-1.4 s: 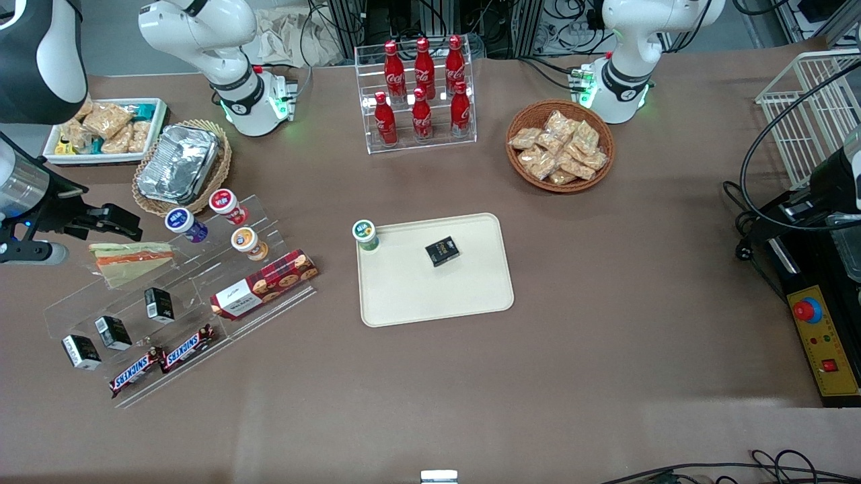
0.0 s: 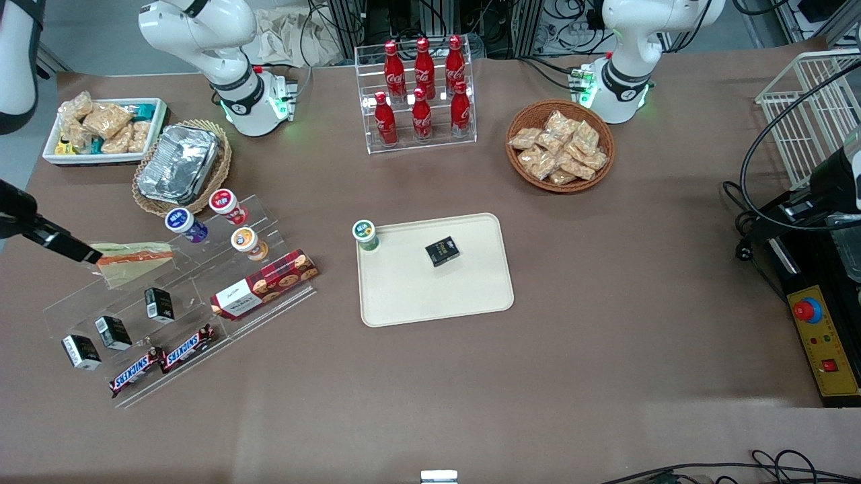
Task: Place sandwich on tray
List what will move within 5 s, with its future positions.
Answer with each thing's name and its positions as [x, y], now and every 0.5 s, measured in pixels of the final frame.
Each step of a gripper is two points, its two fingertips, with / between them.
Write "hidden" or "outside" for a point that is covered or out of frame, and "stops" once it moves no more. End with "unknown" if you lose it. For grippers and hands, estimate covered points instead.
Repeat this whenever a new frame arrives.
wrapped triangular sandwich: [129, 262] [129, 262] [129, 262] [129, 262] [129, 262] [130, 263] [119, 260] [143, 246] [221, 236] [298, 240] [356, 252]
gripper: [64, 235]/[96, 258] [48, 223]/[62, 259] [81, 239]/[89, 274] [115, 238]/[123, 269] [122, 243]/[129, 269] [126, 252]/[129, 265] [112, 257]/[114, 263] [117, 227]/[121, 232] [222, 214]/[228, 217] [305, 226]/[312, 226] [371, 241]/[378, 239]

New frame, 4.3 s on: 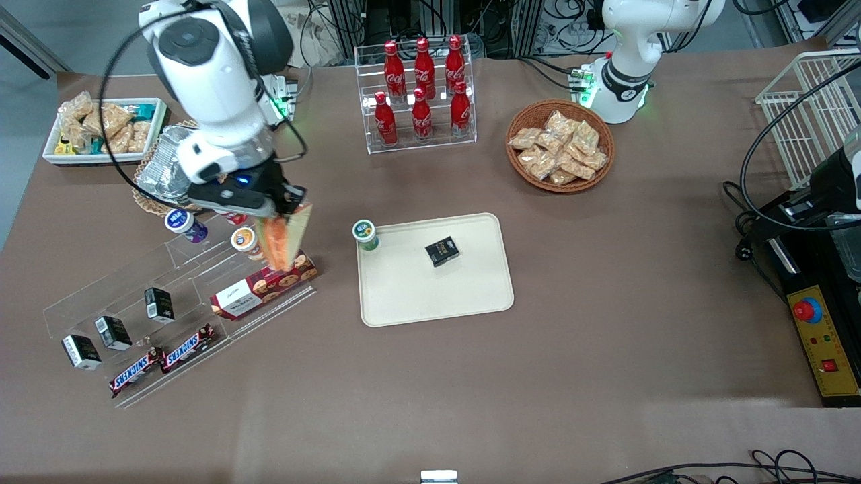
wrapped triangular sandwich: [280, 237] [338, 248] [395, 260] [437, 273] [433, 284] stops
gripper: [280, 220]/[287, 222] [349, 238]/[356, 236] [405, 246]/[410, 242] [424, 270]/[427, 265] [425, 285]/[426, 280] [429, 285]/[430, 280] [431, 289]/[431, 279] [429, 299]/[433, 267] [373, 264]/[397, 234] [297, 260]/[336, 236] [183, 256]/[235, 243]

